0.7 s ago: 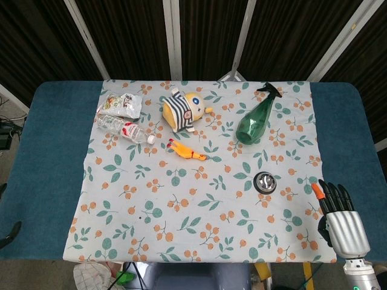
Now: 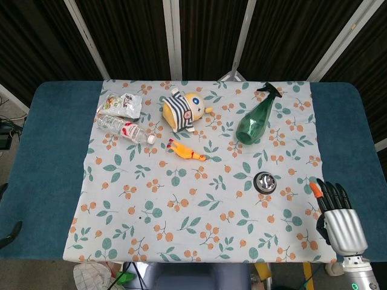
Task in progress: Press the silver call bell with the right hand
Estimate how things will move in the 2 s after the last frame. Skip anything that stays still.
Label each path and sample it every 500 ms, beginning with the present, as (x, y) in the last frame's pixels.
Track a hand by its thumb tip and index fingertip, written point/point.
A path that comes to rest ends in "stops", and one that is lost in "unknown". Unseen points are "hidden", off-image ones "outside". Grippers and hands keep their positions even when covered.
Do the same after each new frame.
right robot hand: (321, 217)/(311, 183) (293, 204)/(279, 174) (267, 190)/(255, 162) (263, 189)/(252, 163) (261, 190)/(250, 165)

